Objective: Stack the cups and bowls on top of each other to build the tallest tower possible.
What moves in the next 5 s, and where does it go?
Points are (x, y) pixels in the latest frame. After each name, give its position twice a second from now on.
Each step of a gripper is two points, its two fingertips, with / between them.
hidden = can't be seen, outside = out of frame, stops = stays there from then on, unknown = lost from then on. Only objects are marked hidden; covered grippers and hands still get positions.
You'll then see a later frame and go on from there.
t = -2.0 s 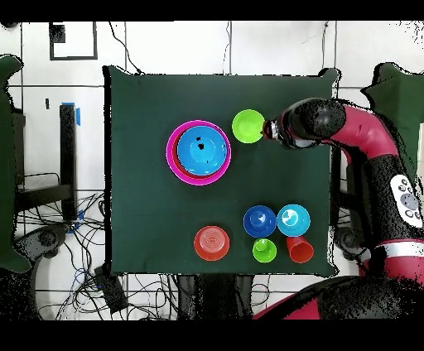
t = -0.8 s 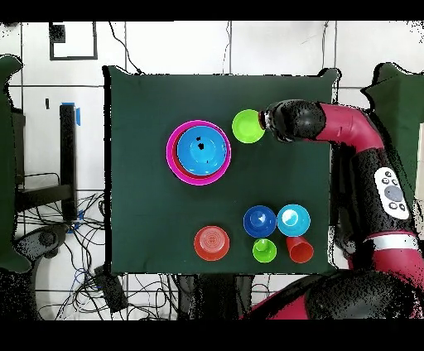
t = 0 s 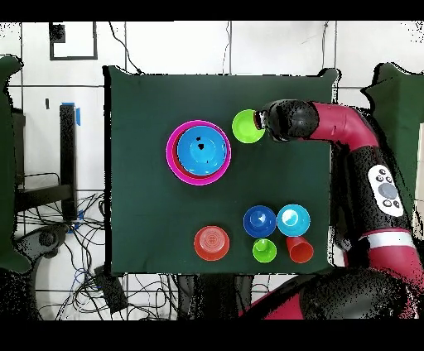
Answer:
green bowl: (248, 127) (248, 127) (245, 128) (241, 129) (241, 127) (238, 125) (237, 125) (240, 129) (247, 130) (247, 130) (229, 134)
gripper: (261, 115)/(273, 112) (257, 119)/(268, 116) (248, 127)/(259, 123) (241, 131)/(252, 127) (241, 128)/(252, 125) (248, 122)/(248, 122) (248, 122)/(248, 122) (250, 126)/(250, 126) (263, 127)/(263, 127) (267, 127)/(267, 127) (242, 131)/(242, 131)

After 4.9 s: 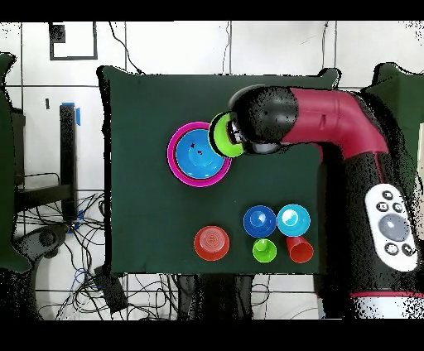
green bowl: (231, 134) (222, 134) (233, 133) (229, 138) (217, 139) (216, 142) (215, 147) (211, 149) (207, 148) (204, 146) (201, 147)
gripper: (246, 131)/(247, 131) (239, 130)/(239, 130) (249, 129)/(249, 128) (247, 134)/(247, 134) (239, 137)/(239, 137) (242, 139)/(242, 139) (241, 142)/(242, 142) (236, 148)/(236, 148) (224, 145)/(224, 145) (214, 143)/(214, 143) (209, 143)/(209, 143)

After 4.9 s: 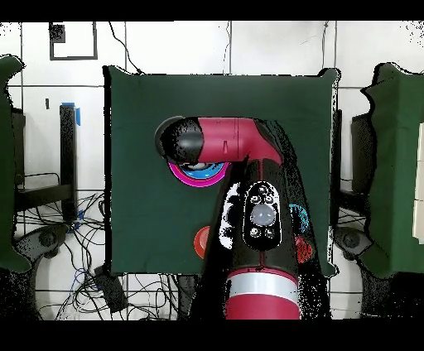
green bowl: (201, 146) (198, 147) (199, 147) (199, 148) (199, 148) (199, 148) (199, 148) (201, 149) (206, 155) stops
gripper: (210, 143)/(210, 143) (205, 144)/(205, 144) (207, 145)/(207, 145) (208, 145)/(208, 145) (208, 145)/(209, 145) (209, 146)/(209, 146) (210, 146)/(210, 146) (203, 145)/(217, 146) (202, 145)/(216, 146) (202, 145)/(216, 146) (206, 145)/(221, 148)

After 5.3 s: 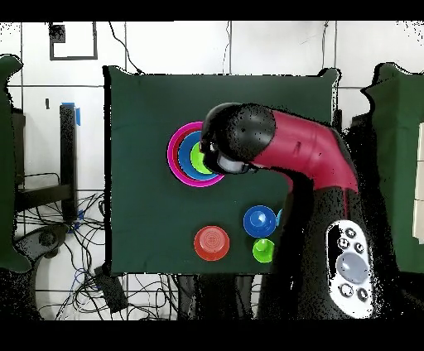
gripper: (220, 148)/(236, 153) (238, 143)/(255, 148) (235, 121)/(252, 124) (230, 102)/(247, 101) (229, 97)/(244, 92) (228, 98)/(243, 94) (237, 115)/(252, 113) (234, 129)/(248, 127) (228, 134)/(243, 132) (224, 140)/(239, 137) (222, 140)/(238, 136)

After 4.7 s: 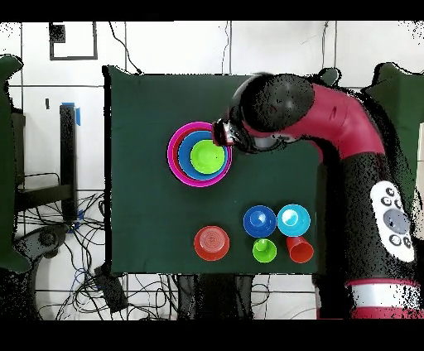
gripper: (222, 140)/(237, 137) (224, 144)/(240, 141) (226, 156)/(242, 153) (224, 153)/(239, 150) (221, 156)/(236, 153) (220, 159)/(235, 157) (219, 161)/(234, 158) (219, 162)/(233, 159) (221, 163)/(236, 161) stops

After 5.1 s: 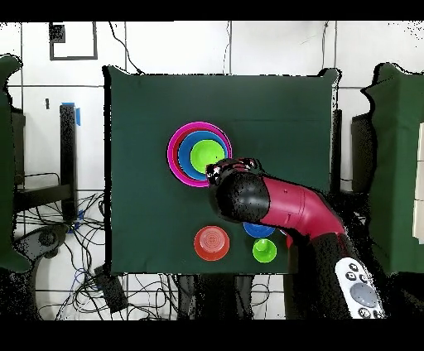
gripper: (222, 163)/(237, 161) (222, 163)/(237, 161) (225, 163)/(240, 160) (224, 163)/(239, 161) (223, 163)/(238, 160) (224, 163)/(238, 161) (225, 167)/(239, 165) (231, 176)/(245, 174) (222, 182)/(237, 179) (209, 182)/(224, 180) (209, 175)/(224, 175)

